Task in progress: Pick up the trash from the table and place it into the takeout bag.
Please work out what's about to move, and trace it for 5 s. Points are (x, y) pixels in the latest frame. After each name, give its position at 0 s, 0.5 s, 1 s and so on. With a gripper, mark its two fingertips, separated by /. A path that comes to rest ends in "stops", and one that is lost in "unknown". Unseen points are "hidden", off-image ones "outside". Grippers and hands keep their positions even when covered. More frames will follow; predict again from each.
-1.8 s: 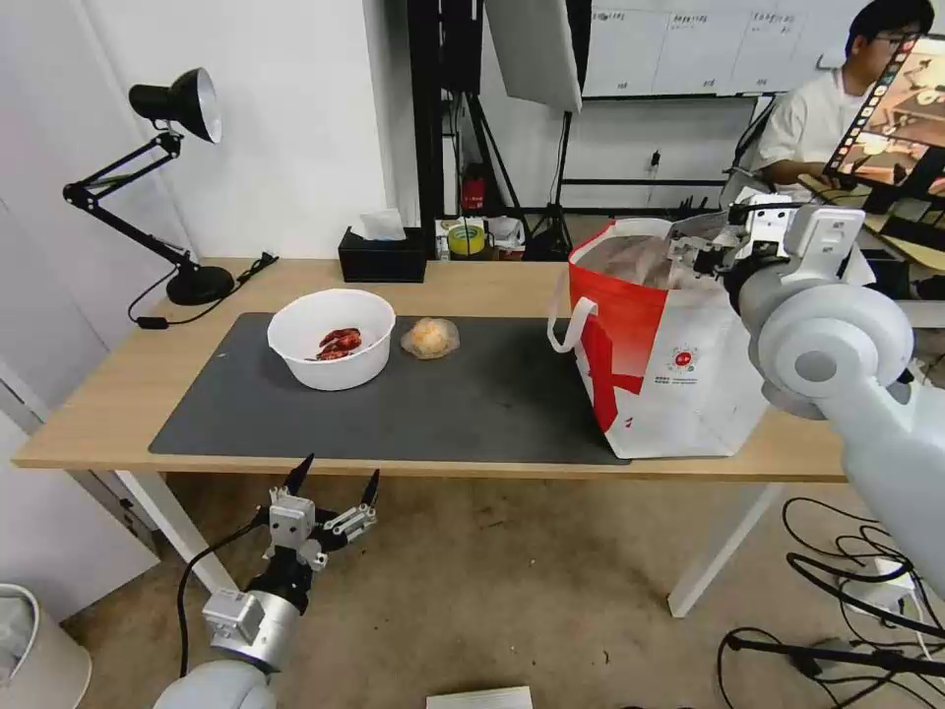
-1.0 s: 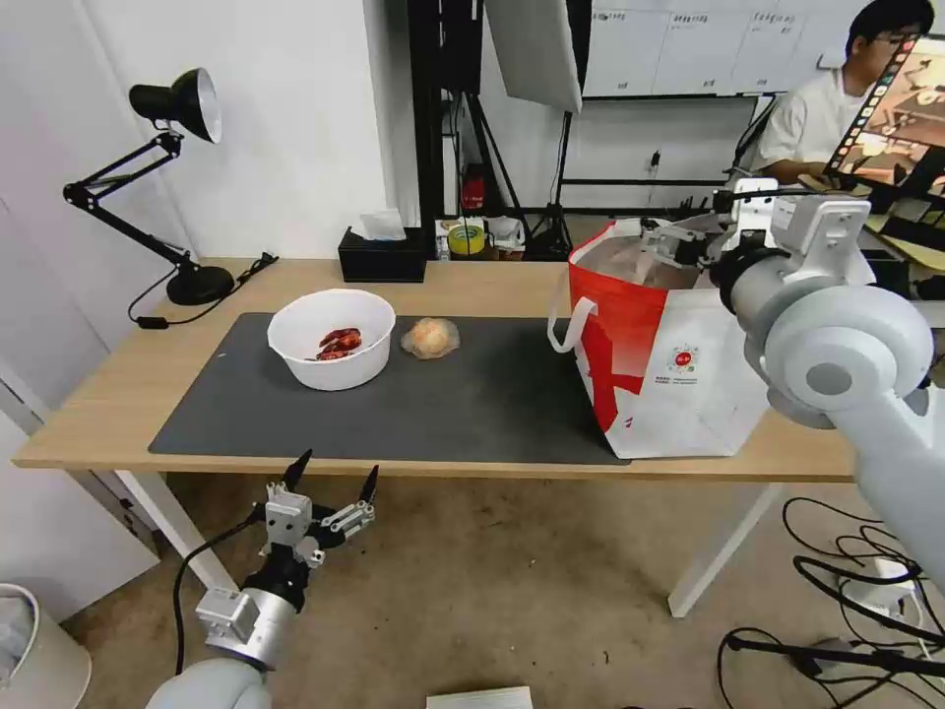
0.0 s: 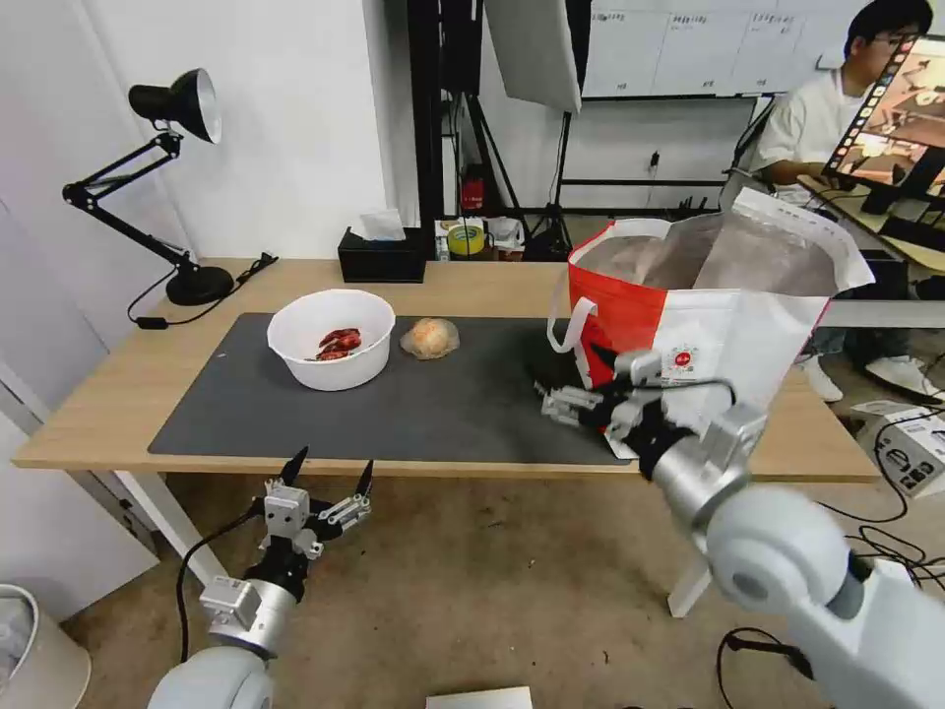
robot's left gripper: (304, 452)/(372, 464) (304, 456)/(372, 468) (303, 463)/(369, 474) stops
robot's right gripper: (591, 349)/(528, 370) (591, 405)/(529, 420) (612, 440)/(548, 451) (614, 447)/(550, 458) (613, 454)/(550, 463) (591, 436)/(530, 448) (530, 378)/(474, 395) (498, 326)/(442, 338) (478, 310)/(426, 316) (469, 301)/(419, 307) (458, 305)/(411, 315)

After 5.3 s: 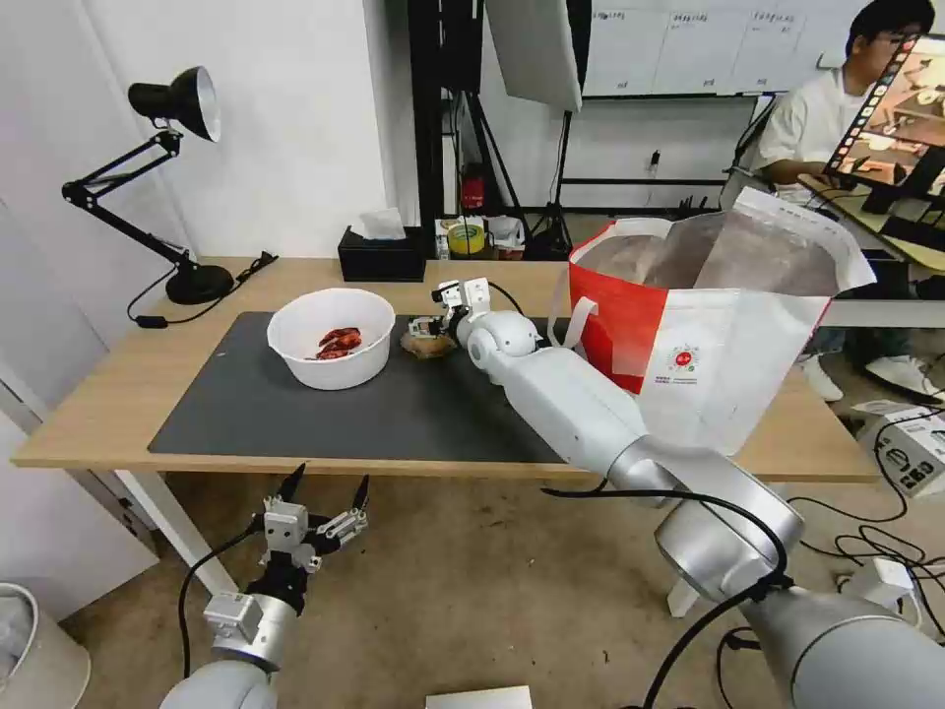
plastic-wrapped food scrap: (430, 338) (430, 338) (430, 338) (427, 338) (420, 337) (421, 334) (437, 340) (449, 347) (469, 325) (545, 245) (644, 186)
robot's left gripper: (301, 468)/(368, 478) (302, 467)/(369, 477) (304, 468)/(370, 477) (304, 469)/(371, 478) (303, 469)/(370, 478) (305, 469)/(372, 479) (304, 469)/(371, 478) (309, 475)/(375, 485) (310, 475)/(378, 486) (313, 478)/(381, 489) (323, 476)/(390, 488)
robot's right gripper: (456, 310)/(410, 322) (451, 312)/(408, 329) (447, 314)/(406, 333) (444, 325)/(404, 346) (438, 333)/(405, 350) (428, 340)/(417, 345) (451, 331)/(448, 332) (452, 358)/(448, 359) (461, 353)/(457, 355) (532, 251)/(527, 252) (660, 183)/(654, 184)

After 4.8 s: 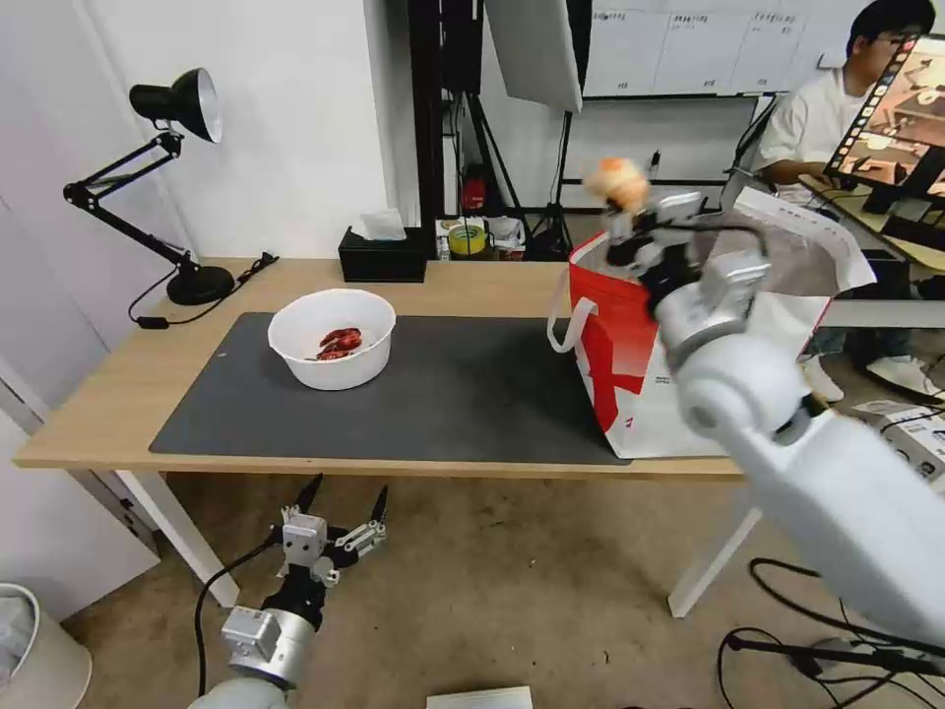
plastic-wrapped food scrap: (617, 183) (684, 189) hidden hidden hidden hidden hidden hidden hidden hidden hidden
robot's left gripper: (320, 478)/(387, 489) (325, 477)/(392, 488) (326, 477)/(393, 489) (323, 474)/(390, 486) (321, 471)/(389, 483) (311, 466)/(380, 476) (304, 467)/(373, 476) (295, 475)/(365, 482) (296, 477)/(365, 484) (297, 477)/(367, 484) (282, 452)/(352, 455)
robot's right gripper: (618, 188)/(613, 189) (684, 198)/(679, 199) (702, 216)/(680, 219) (724, 217)/(658, 226) (729, 221)/(650, 233) (660, 239)/(587, 253) (601, 334)/(534, 358) (609, 413)/(540, 429) (615, 469)/(547, 480) (622, 475)/(554, 484) (621, 479)/(553, 488)

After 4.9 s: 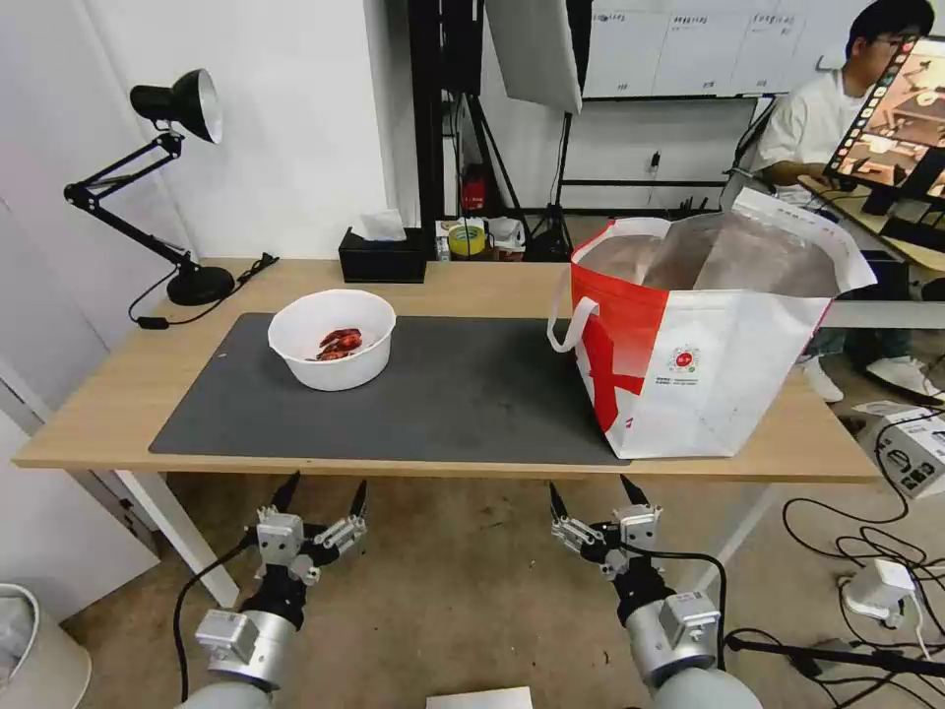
white bowl with crayfish shells: (332, 338) (332, 338) (332, 338) (332, 338) (332, 338) (332, 338) (333, 338) (333, 336) (329, 341) (342, 336) (379, 285)
robot's left gripper: (292, 469)/(362, 475) (250, 409)/(322, 415) (214, 328)/(279, 326) (225, 313)/(282, 303) (240, 329)/(295, 317) (243, 345)/(297, 330) (251, 357)/(303, 341) (257, 358)/(293, 348) (273, 350)/(278, 348) (286, 334)/(287, 334) (309, 282)/(310, 282)

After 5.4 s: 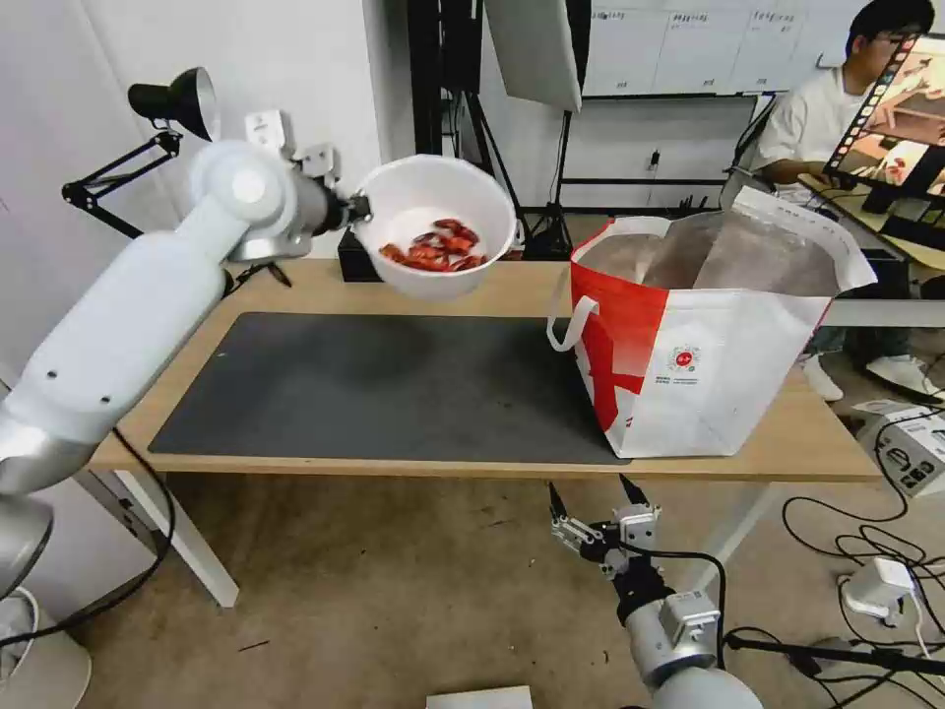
white bowl with crayfish shells: (434, 226) (495, 183) (559, 165) (623, 146) (667, 168) (687, 211) (691, 226) (697, 244) (700, 254) hidden hidden
robot's left gripper: (370, 213)/(370, 213) (428, 168)/(428, 168) (478, 147)/(478, 147) (541, 133)/(541, 133) (585, 154)/(586, 154) (613, 188)/(613, 187) (619, 197)/(620, 197) (620, 214)/(621, 214) (627, 229)/(629, 229) (609, 229)/(646, 236) (564, 213)/(634, 223)

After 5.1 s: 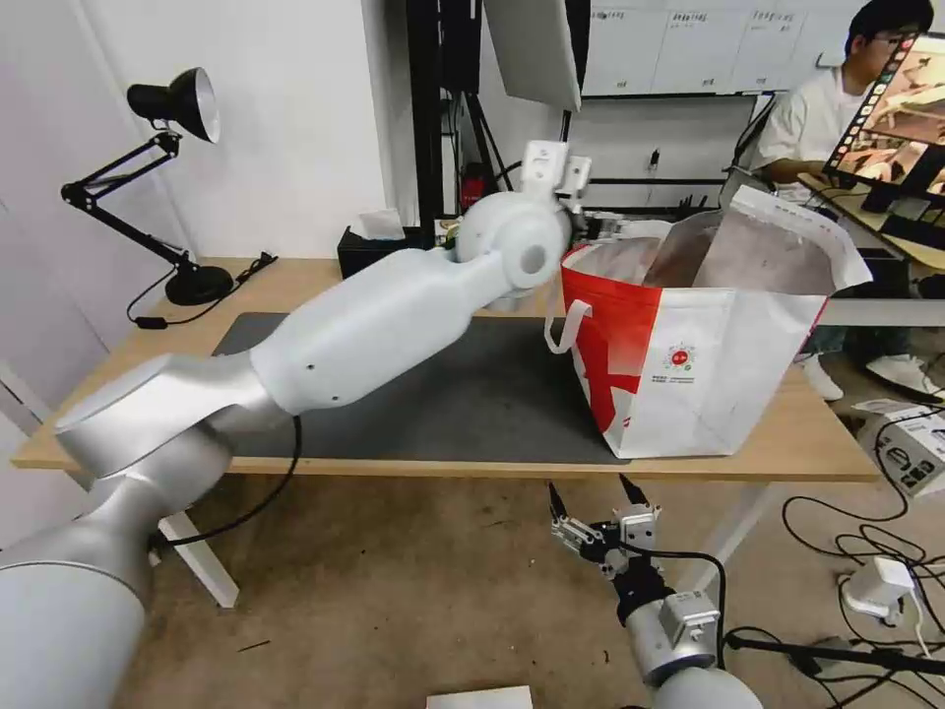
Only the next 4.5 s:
robot's left gripper: (549, 210)/(618, 220) (514, 211)/(579, 219) (441, 243)/(496, 252) (342, 308)/(395, 325) (275, 362)/(337, 379) (234, 403)/(299, 411) (216, 445)/(283, 449) (196, 475)/(265, 475) (198, 483)/(266, 482) (198, 483)/(267, 482)

